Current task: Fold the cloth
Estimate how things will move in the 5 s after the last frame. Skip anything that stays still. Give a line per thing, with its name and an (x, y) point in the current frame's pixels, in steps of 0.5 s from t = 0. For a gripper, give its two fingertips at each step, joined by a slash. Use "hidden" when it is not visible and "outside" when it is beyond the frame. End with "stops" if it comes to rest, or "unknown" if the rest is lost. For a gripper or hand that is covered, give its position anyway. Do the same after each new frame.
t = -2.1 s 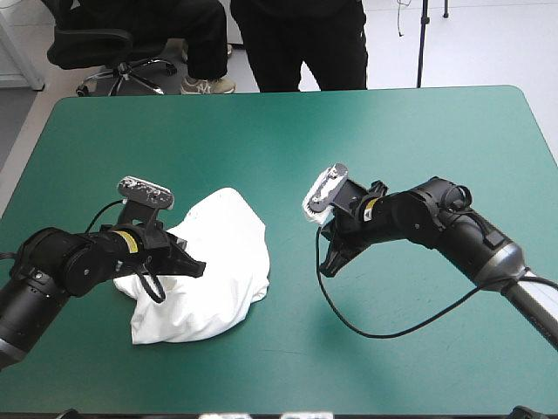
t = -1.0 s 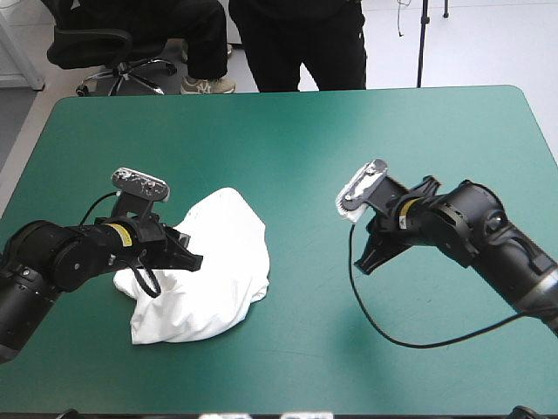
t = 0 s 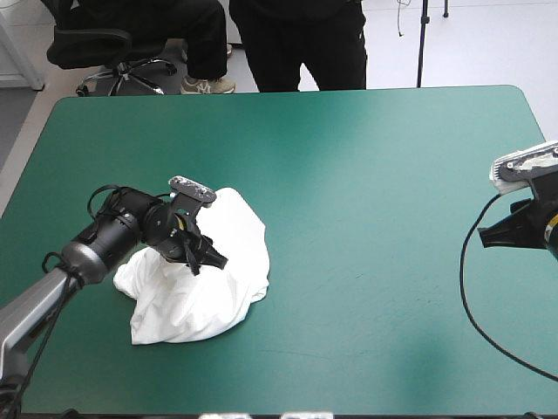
white T-shirt: (202, 271) (202, 270) (245, 262) (280, 259) (309, 260) (315, 260) stops
left gripper: (208, 251)/(197, 265) (204, 267)/(200, 272) (244, 256)/(241, 260) (278, 249)/(275, 253) (306, 246)/(302, 249) (295, 208)/(275, 229) (253, 209)/(233, 228) (239, 224)/(222, 238) (251, 235)/(239, 247) (255, 241)/(246, 250) (253, 244)/(249, 249)
right gripper: (511, 208)/(514, 220) (486, 203)/(488, 216) (482, 203)/(485, 216) (481, 204)/(483, 217) (480, 205)/(482, 218) (462, 206)/(470, 231) (441, 212)/(453, 242) (428, 216)/(442, 246) (419, 211)/(434, 239) (400, 212)/(414, 235) (375, 219)/(388, 239)

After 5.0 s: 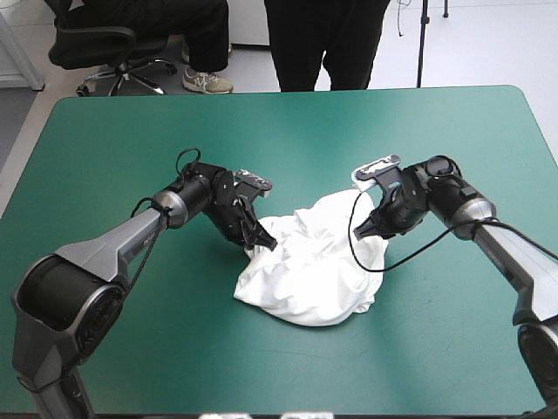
white T-shirt: (315, 260) (315, 260) (315, 260) (316, 229) (309, 177) (284, 151) (309, 218) (295, 282) (302, 306) (312, 276) (312, 266)
left gripper: (253, 244)/(249, 249) (253, 244)/(249, 249) (247, 246)/(244, 249) (228, 205)/(225, 210) (190, 144)/(187, 150) (117, 112)/(115, 122) (127, 144)/(128, 156) (152, 242)/(152, 252) (175, 267)/(174, 273) (197, 234)/(192, 241) (204, 210)/(191, 228)
right gripper: (372, 220)/(385, 239) (368, 231)/(378, 245) (369, 236)/(375, 242) (384, 194)/(388, 199) (421, 117)/(424, 125) (477, 96)/(480, 107) (485, 140)/(485, 150) (445, 222)/(445, 232) (403, 247)/(405, 256) (373, 203)/(377, 211) (368, 172)/(381, 193)

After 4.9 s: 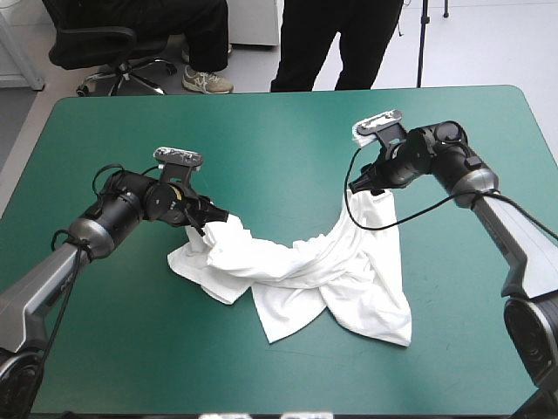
white T-shirt: (312, 266) (312, 266) (312, 266) (312, 266) (312, 266) (312, 266) (312, 266) (308, 256) (311, 217) (311, 206) (298, 236)
left gripper: (204, 214)/(192, 230) (198, 214)/(182, 237) (189, 248)/(172, 268) (188, 251)/(175, 264) (183, 256)/(179, 261) (183, 257)/(180, 261) (181, 258)/(177, 262) (174, 226)/(171, 231) (155, 143)/(153, 151) (131, 108)/(131, 118) (111, 128)/(112, 138)
right gripper: (364, 175)/(377, 194) (402, 180)/(416, 208) (433, 220)/(447, 253) (421, 247)/(437, 278) (388, 290)/(406, 316) (383, 312)/(401, 332) (387, 324)/(397, 335) (404, 277)/(408, 283) (457, 170)/(460, 179) (487, 130)/(489, 140) (479, 155)/(480, 164)

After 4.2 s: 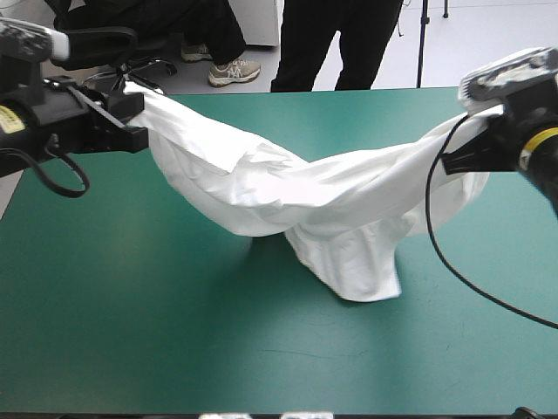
white T-shirt: (317, 190) (305, 220) (292, 250) (288, 264) (295, 260) (299, 261) stops
left gripper: (142, 98)/(141, 107) (122, 117)/(122, 127) (101, 137)/(102, 147) (119, 148)/(118, 157) (170, 159)/(167, 164) (186, 169)/(176, 178) (176, 168)/(162, 186) (173, 173)/(157, 196) (184, 215)/(160, 232) (194, 236)/(170, 245) (194, 240)/(178, 246)
right gripper: (491, 117)/(493, 127) (483, 142)/(485, 151) (475, 166)/(476, 176) (433, 169)/(435, 178) (370, 163)/(374, 169) (362, 165)/(375, 173) (392, 146)/(410, 166) (409, 166)/(425, 194) (413, 184)/(427, 212) (415, 220)/(431, 247) (411, 242)/(430, 267)

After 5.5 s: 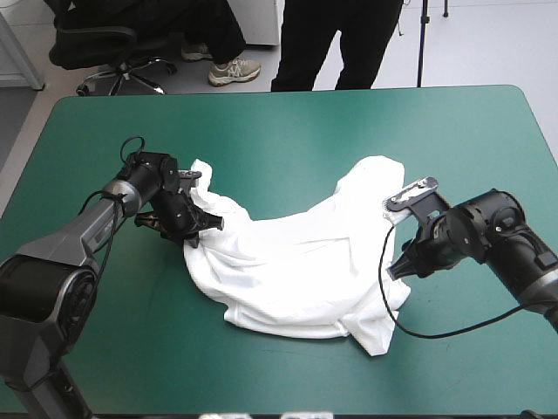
white T-shirt: (301, 260) (301, 260) (300, 259) (295, 249) (284, 224) (274, 199) (276, 247) (292, 258) (300, 262) stops
left gripper: (190, 241)/(185, 244) (192, 241)/(187, 244) (189, 234)/(185, 238) (183, 223)/(179, 227) outside outside outside outside (178, 143)/(175, 148) (201, 153)/(194, 160) (206, 150)/(189, 169)
right gripper: (403, 254)/(421, 277) (397, 279)/(407, 291) (392, 285)/(397, 290) (390, 267)/(394, 272) outside outside outside outside (408, 147)/(411, 154) (398, 160)/(407, 170) (404, 144)/(416, 166)

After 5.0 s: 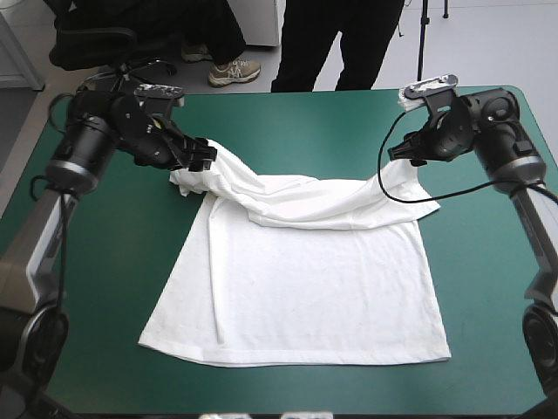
white T-shirt: (300, 266) (300, 266) (300, 266) (300, 266) (300, 266) (300, 266) (300, 266) (300, 266) (300, 247) (301, 211) (287, 183)
left gripper: (207, 149)/(188, 170) (168, 172)/(154, 198) (164, 259)/(149, 286) (162, 314)/(144, 335) (153, 334)/(146, 341) (153, 336)/(150, 340) (153, 336)/(150, 340) (156, 336)/(153, 340) (152, 296)/(148, 301) (123, 188)/(120, 195) outside
right gripper: (405, 142)/(417, 166) (432, 156)/(444, 187) (432, 207)/(446, 240) (435, 246)/(451, 279) (429, 310)/(449, 340) (426, 330)/(445, 357) (423, 344)/(439, 362) (426, 350)/(433, 359) (429, 288)/(433, 295) (448, 186)/(450, 195) outside

